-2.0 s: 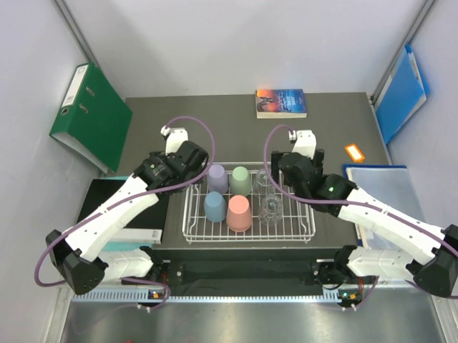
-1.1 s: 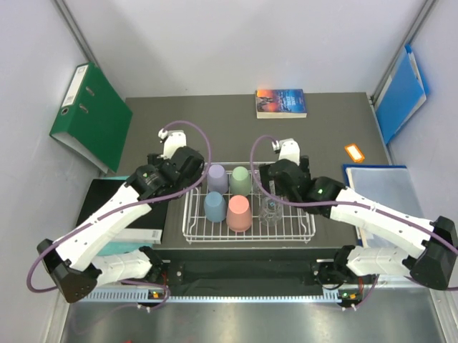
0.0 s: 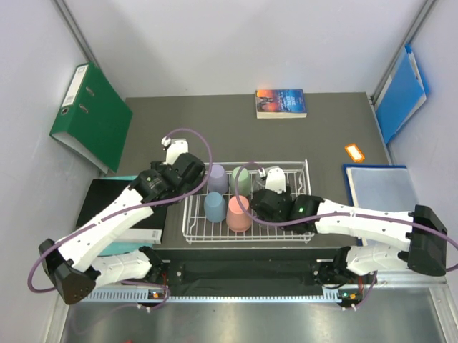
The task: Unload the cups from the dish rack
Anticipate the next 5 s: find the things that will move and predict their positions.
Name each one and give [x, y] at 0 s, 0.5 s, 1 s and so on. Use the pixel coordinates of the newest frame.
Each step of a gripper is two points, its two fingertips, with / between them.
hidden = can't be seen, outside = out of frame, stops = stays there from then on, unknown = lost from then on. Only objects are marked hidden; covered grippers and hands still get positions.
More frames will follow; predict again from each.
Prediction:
clear glass tumbler: hidden hidden [259, 129] [247, 138] [241, 144] [219, 127] [185, 123] [167, 140] [169, 154] [170, 159] [170, 159]
robot's left gripper: [166, 185]/[194, 183] [163, 177]/[191, 175] [178, 148]/[204, 140] [229, 139]/[243, 134] [242, 139]/[245, 137] [235, 129]/[236, 129] [187, 99]/[189, 97] [169, 137]/[171, 136] [177, 159]/[179, 158] [169, 156]/[185, 151] [159, 133]/[183, 122]
robot's right gripper: [262, 210]/[278, 205] [258, 184]/[277, 179] [275, 119]/[286, 124] [256, 124]/[258, 127] [245, 140]/[246, 142] [247, 137]/[256, 140] [279, 133]/[304, 138] [294, 146]/[321, 150] [290, 155]/[317, 159] [287, 154]/[313, 156] [263, 165]/[289, 161]

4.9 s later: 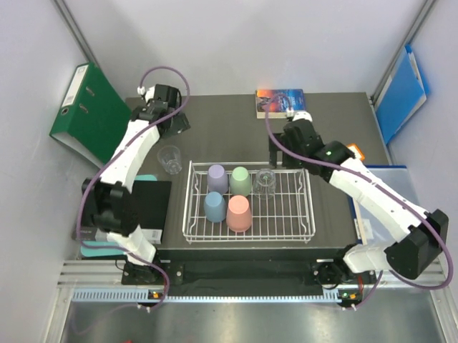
clear glass tumbler: [264, 183] [264, 183] [264, 183] [287, 139] [277, 136] [267, 142] [260, 143] [223, 137] [141, 138] [141, 163] [145, 164]
robot's left gripper: [159, 139]/[182, 129] [167, 138]/[193, 128] [165, 144]/[191, 135] [175, 144]/[200, 134] [229, 138]/[236, 128] [250, 141]/[251, 133] [254, 143]/[254, 143] [236, 117]/[237, 117] [142, 132]/[143, 131] [149, 158]/[150, 158] [153, 158]/[153, 158]
robot's right gripper: [271, 160]/[298, 158] [254, 174]/[279, 168] [259, 183]/[274, 179] [268, 148]/[285, 148] [274, 136]/[276, 142] [267, 137]/[268, 142] [258, 138]/[259, 143] [263, 123]/[279, 132] [304, 146]/[330, 154] [296, 157]/[322, 161] [291, 159]/[317, 163]

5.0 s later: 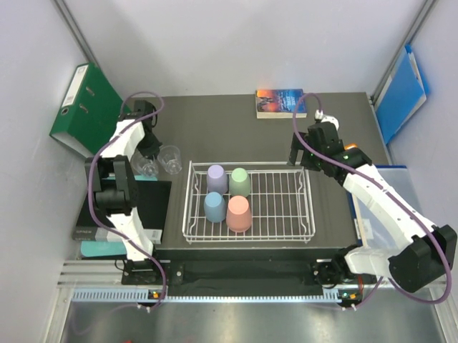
purple plastic cup: [218, 179] [218, 179] [218, 179] [217, 179] [215, 179] [213, 179] [216, 146] [238, 145] [254, 146] [268, 144] [333, 115]
robot's left gripper: [153, 159]/[153, 159] [148, 164]/[159, 157] [137, 142]/[150, 130] [192, 158]/[215, 152] [198, 173]/[222, 169] [205, 176]/[219, 175] [200, 145]/[219, 141] [236, 151]/[241, 143] [246, 147]/[246, 139] [251, 151]/[252, 142] [224, 151]/[240, 137]
robot's right gripper: [291, 159]/[317, 163] [288, 160]/[314, 163] [285, 162]/[311, 164] [285, 162]/[311, 164] [283, 172]/[309, 174] [285, 174]/[311, 176] [283, 168]/[309, 170] [274, 150]/[293, 151] [266, 154]/[276, 153] [256, 155]/[257, 155] [325, 111]/[326, 111]

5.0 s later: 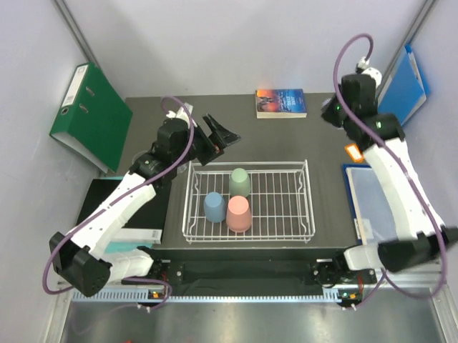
purple plastic cup: [332, 113] [342, 148] [333, 151] [332, 150] hidden [332, 150] stops
green plastic cup: [240, 182] [240, 182] [240, 182] [240, 182] [240, 182] [241, 182] [241, 180] [240, 180] [238, 180] [245, 145] [259, 150]
robot's left gripper: [224, 151]/[239, 137] [203, 171]/[224, 158] [204, 173]/[225, 161] [202, 170]/[224, 159] [205, 172]/[229, 167] [219, 175]/[244, 175] [227, 171]/[252, 171] [225, 168]/[250, 167] [230, 172]/[247, 173] [233, 139]/[247, 136] [254, 151]/[256, 143]
robot's right gripper: [325, 111]/[326, 111] [332, 148]/[332, 149] [324, 150]/[324, 151] [318, 146]/[323, 149] [287, 129]/[307, 131] [276, 167]/[296, 169] [276, 169]/[296, 171] [276, 171]/[296, 173] [277, 171]/[297, 173] [282, 166]/[302, 170] [277, 161]/[294, 162]

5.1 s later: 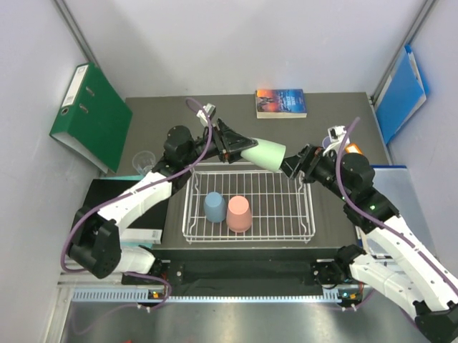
green plastic cup: [263, 154] [264, 148] [270, 147] [299, 110] [309, 112] [306, 142] [303, 150] [302, 149] [299, 147] hidden hidden
robot's left gripper: [255, 150]/[257, 142] [253, 143]/[257, 136] [262, 146]/[265, 139] [237, 138]/[251, 124] [212, 164]/[231, 149] [212, 169]/[231, 156] [212, 174]/[232, 161] [213, 170]/[234, 159] [210, 165]/[232, 156] [220, 188]/[246, 193] [221, 204]/[247, 212]
robot's right gripper: [277, 160]/[293, 160] [290, 147]/[307, 147] [269, 150]/[276, 149] [291, 124]/[291, 124] [299, 122]/[299, 122] [297, 143]/[297, 143] [293, 150]/[294, 151] [286, 143]/[293, 145] [281, 112]/[303, 119] [266, 155]/[288, 157] [268, 153]/[290, 154]

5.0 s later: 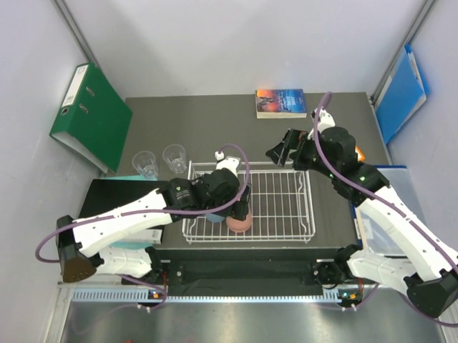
salmon pink plastic cup: [239, 214] [241, 213] [245, 198] [249, 162] [258, 146] [263, 139] [290, 122] [285, 117] [271, 129] [272, 144] [271, 151]
robot's left gripper: [221, 204]/[247, 211] [228, 206]/[251, 213] [232, 203]/[251, 210] [224, 153]/[237, 153] [243, 147]/[242, 138] [244, 145]/[242, 137] [242, 146]/[247, 134] [223, 169]/[238, 154] [213, 171]/[231, 158] [213, 174]/[231, 161] [212, 175]/[230, 162]
robot's right gripper: [268, 153]/[289, 154] [271, 158]/[293, 160] [272, 160]/[294, 162] [286, 150]/[308, 155] [280, 150]/[297, 150] [263, 144]/[274, 143] [276, 137]/[276, 137] [287, 107]/[288, 108] [262, 128]/[263, 128] [263, 146]/[263, 146] [261, 153]/[262, 153]

